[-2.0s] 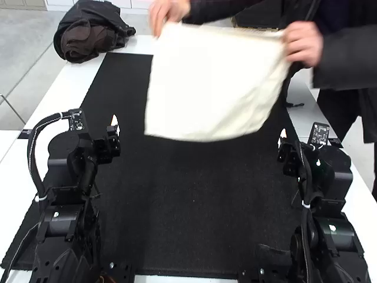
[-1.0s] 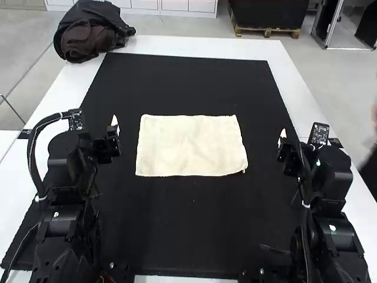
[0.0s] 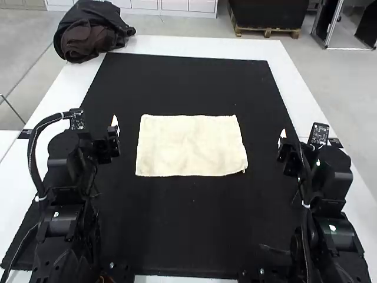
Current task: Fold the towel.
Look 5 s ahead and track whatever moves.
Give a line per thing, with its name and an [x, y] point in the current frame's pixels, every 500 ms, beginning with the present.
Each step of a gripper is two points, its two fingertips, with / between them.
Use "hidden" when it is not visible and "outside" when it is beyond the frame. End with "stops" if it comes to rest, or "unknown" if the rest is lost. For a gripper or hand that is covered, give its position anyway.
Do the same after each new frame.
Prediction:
robot's left gripper: [85, 124]/[115, 118] [85, 123]/[115, 119] [85, 123]/[115, 118] [85, 122]/[115, 119] [66, 83]/[103, 85] [79, 49]/[111, 52] [103, 112]/[128, 113] [121, 121]/[143, 123] [125, 123]/[145, 124] [130, 123]/[150, 124] [131, 122]/[151, 123]
robot's right gripper: [286, 130]/[316, 134] [280, 132]/[310, 133] [280, 132]/[310, 133] [280, 132]/[310, 133] [290, 101]/[326, 97] [273, 68]/[301, 66] [264, 98]/[288, 98] [242, 119]/[263, 116] [237, 118]/[257, 116] [230, 122]/[248, 119] [228, 123]/[246, 120]

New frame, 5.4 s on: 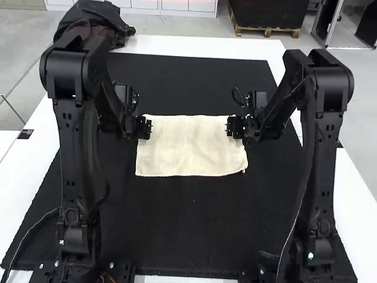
cream towel: [191, 146] [191, 146] [190, 145] [189, 141] [189, 140] [188, 140] [188, 143] [188, 147] [188, 153] [188, 158] [188, 161]
robot's left gripper: [131, 125]/[151, 126] [132, 125]/[151, 126] [144, 125]/[144, 125] [142, 120]/[142, 120] [141, 110]/[141, 110] [138, 114]/[138, 114] [136, 116]/[136, 116] [135, 124]/[135, 124] [133, 136]/[133, 136] [132, 148]/[132, 148] [119, 138]/[141, 143]
robot's right gripper: [227, 124]/[245, 121] [227, 124]/[244, 121] [235, 123]/[235, 123] [234, 113]/[234, 113] [239, 111]/[240, 111] [241, 108]/[241, 108] [244, 113]/[244, 113] [247, 123]/[247, 123] [247, 141]/[247, 141] [247, 147]/[247, 147] [240, 153]/[258, 151]

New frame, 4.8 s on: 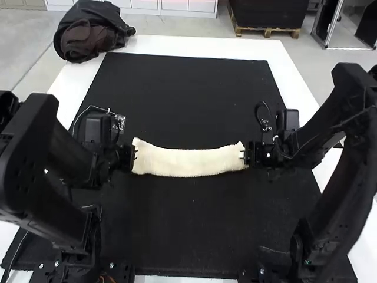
cream towel: [188, 160] [188, 161] [188, 161] [188, 161] [188, 161] [188, 160] [187, 159] [184, 157] [179, 157] [173, 157] [168, 157]
robot's left gripper: [124, 146]/[137, 148] [110, 131]/[135, 134] [105, 127]/[129, 128] [104, 123]/[129, 125] [104, 123]/[129, 125] [104, 124]/[129, 125] [104, 125]/[129, 126] [94, 126]/[120, 125] [84, 130]/[111, 127] [84, 126]/[110, 124] [72, 128]/[100, 124]
robot's right gripper: [241, 152]/[257, 150] [240, 154]/[258, 152] [236, 149]/[254, 147] [231, 153]/[248, 150] [241, 151]/[241, 151] [240, 152]/[240, 152] [240, 129]/[240, 129] [224, 128]/[224, 128] [206, 132]/[206, 132] [188, 130]/[188, 130] [169, 133]/[169, 133]

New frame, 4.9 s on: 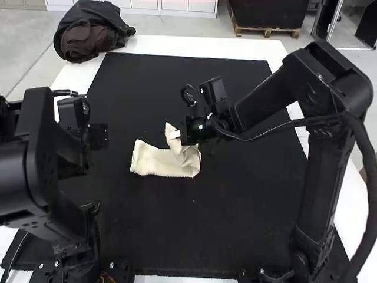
cream towel: [168, 157] [164, 157] [160, 157] [159, 160] stops
robot's left gripper: [74, 128]/[102, 124] [72, 129]/[100, 125] [73, 128]/[101, 125] [74, 133]/[102, 130] [74, 133]/[102, 130] [74, 132]/[102, 129] [74, 131]/[102, 128] [74, 131]/[102, 128] [73, 123]/[101, 120] [83, 85]/[111, 83] [91, 55]/[121, 54]
robot's right gripper: [172, 133]/[172, 133] [159, 134]/[159, 134] [148, 132]/[148, 132] [134, 137]/[146, 135] [141, 119]/[145, 119] [152, 127]/[152, 127] [150, 142]/[150, 142] [148, 160]/[148, 160] [148, 158]/[148, 158] [173, 52]/[173, 52] [231, 11]/[239, 14]

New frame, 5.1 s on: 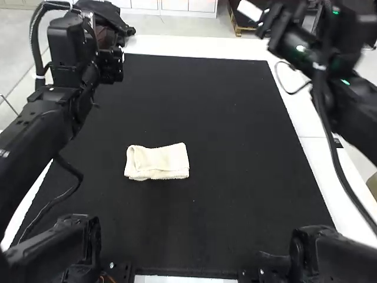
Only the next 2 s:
robot's left gripper: [88, 49]/[120, 48] [67, 19]/[105, 16] [39, 33]/[84, 29] [70, 70]/[109, 74] [93, 112]/[124, 118]
robot's right gripper: [241, 2]/[255, 9] [308, 6]/outside [346, 3]/outside [308, 79]/[345, 86] [281, 124]/[311, 126]

